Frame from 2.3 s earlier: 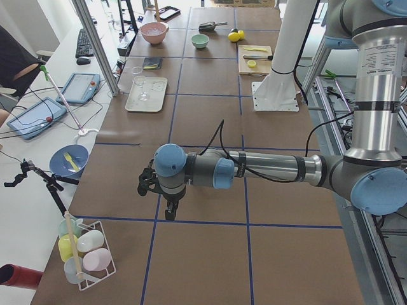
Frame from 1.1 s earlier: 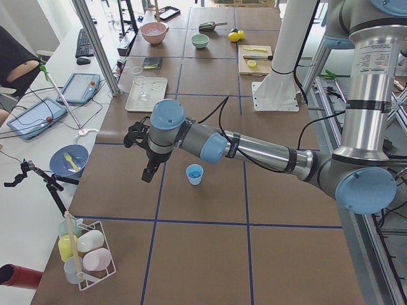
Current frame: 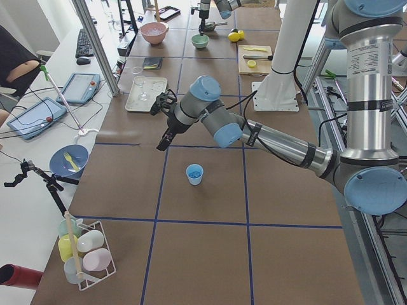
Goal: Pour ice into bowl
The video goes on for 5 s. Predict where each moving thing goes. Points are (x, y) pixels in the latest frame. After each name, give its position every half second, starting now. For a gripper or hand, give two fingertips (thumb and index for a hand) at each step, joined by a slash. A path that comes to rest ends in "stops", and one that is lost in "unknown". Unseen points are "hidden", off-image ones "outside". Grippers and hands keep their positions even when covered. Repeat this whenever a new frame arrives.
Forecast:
green bowl: (200, 41) (200, 42) (199, 41) (197, 35) (192, 35) (194, 49) (198, 63) (198, 72) (199, 82) (199, 85) (200, 86)
left gripper: (160, 150)/(163, 144) (160, 150)/(163, 144) (163, 150)/(167, 144) (176, 152)/(179, 145) (193, 161)/(194, 155) (204, 174)/(204, 167) (208, 183)/(208, 173) (203, 183)/(205, 169) (199, 184)/(202, 165) (196, 183)/(200, 163) (194, 182)/(198, 162)
right gripper: (202, 36)/(202, 33) (202, 38)/(202, 36) (201, 38)/(201, 36) (198, 31)/(198, 29) (195, 31)/(195, 29) (197, 44)/(197, 42) (201, 58)/(201, 56) (202, 66)/(202, 65) (203, 75)/(203, 73) (203, 79)/(203, 77) (203, 80)/(203, 78)
hand on the left: outside outside outside outside outside outside outside outside (21, 69)/(24, 73) (19, 76)/(21, 80) (15, 86)/(17, 90)

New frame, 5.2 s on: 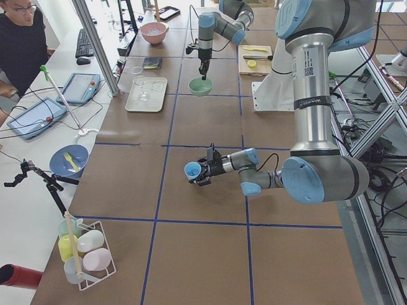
light blue cup: (193, 171) (188, 159) (182, 147) (179, 136) (177, 128) (176, 120) (190, 111) (195, 109) stops
green bowl: (200, 86) (201, 95) (201, 104) (201, 110) stops
left gripper: (193, 182)/(197, 162) (187, 169)/(192, 150) (182, 157)/(188, 139) (177, 146)/(184, 129) (176, 136)/(183, 121) (174, 127)/(181, 113) (186, 113)/(192, 106) (191, 107)/(196, 103) (193, 104)/(198, 109) (194, 101)/(200, 115) (195, 99)/(200, 115)
right gripper: (203, 80)/(203, 78) (203, 89)/(203, 87) (203, 98)/(203, 95) (201, 101)/(202, 98) (198, 95)/(199, 92) (195, 90)/(195, 87) (195, 77)/(196, 74) stops
hand on the left: (14, 90)/(16, 93) (18, 84)/(21, 88) (23, 78)/(25, 82) (27, 73)/(29, 77) (30, 68)/(32, 73) (33, 64)/(35, 68) (69, 43)/(75, 46) (82, 54)/(87, 58) (58, 33)/(59, 32) (29, 8)/(26, 3) (29, 11)/(23, 7)

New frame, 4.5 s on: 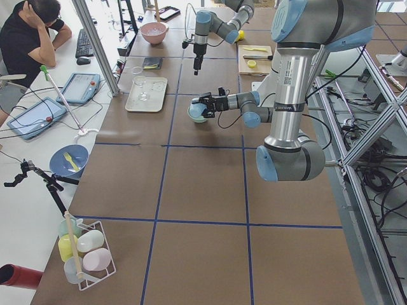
light blue cup: (197, 109) (197, 108) (197, 106) (197, 103) (197, 99) (199, 99) (201, 99) (202, 121) (202, 143) (206, 156) (205, 162)
left gripper: (194, 102)/(200, 115) (195, 99)/(200, 115) (196, 97)/(200, 114) (196, 94)/(200, 111) (196, 90)/(201, 107) (196, 91)/(204, 106) (196, 91)/(207, 105) (196, 117)/(206, 121) (196, 143)/(204, 137) (200, 159)/(208, 150) (200, 168)/(207, 156)
hand on the left: (29, 8)/(26, 3) (29, 10)/(24, 6) (29, 13)/(21, 10) (39, 26)/(36, 26) (54, 42)/(57, 47) (51, 36)/(55, 40) (47, 29)/(52, 33) (48, 31)/(53, 33) stops
hand on the right: outside outside outside outside (46, 56)/(43, 62) (37, 47)/(33, 51) (28, 38)/(23, 40) (32, 42)/(27, 42) (37, 46)/(32, 44) stops

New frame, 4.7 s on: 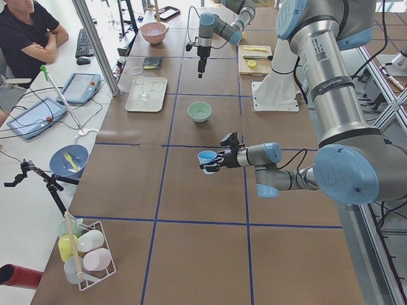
light blue cup: (207, 161) (202, 162) (197, 162) (194, 165) (193, 170) stops
green bowl: (200, 112) (200, 112) (200, 112) (200, 112) (200, 112) (200, 112) (200, 112) (200, 112) (200, 112) (200, 100) (200, 86)
left gripper: (202, 167)/(209, 156) (199, 169)/(205, 156) (196, 172)/(201, 155) (193, 175)/(198, 157) (192, 180)/(196, 161) (194, 179)/(196, 160) (195, 178)/(195, 159) (196, 176)/(195, 157) (194, 173)/(194, 155) (186, 174)/(188, 159) (178, 175)/(182, 164)
right gripper: (200, 78)/(200, 75) (200, 78)/(200, 75) (200, 78)/(200, 75) (201, 78)/(201, 75) (201, 81)/(201, 78) (200, 90)/(200, 87) (199, 99)/(200, 96) (199, 105)/(200, 102) (201, 109)/(202, 106) (201, 97)/(202, 94) (201, 83)/(201, 81)

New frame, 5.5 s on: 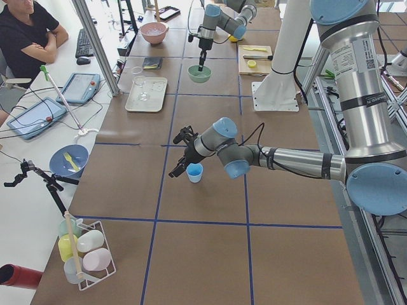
green bowl: (200, 74) (198, 58) (202, 43) (204, 42) stops
left gripper: (171, 177)/(176, 168) (154, 179)/(157, 170) (153, 179)/(154, 171) (153, 180)/(154, 171) (153, 179)/(153, 170) (153, 179)/(154, 171) (153, 180)/(154, 172) (156, 189)/(156, 180) (161, 204)/(162, 196) (167, 220)/(168, 212) (170, 227)/(170, 219)
right gripper: (200, 71)/(201, 69) (198, 56)/(199, 53) (202, 41)/(202, 39) (204, 39)/(204, 36) (205, 37)/(205, 34) (204, 28)/(204, 25) (203, 19)/(203, 16) (203, 8)/(203, 5) outside outside outside

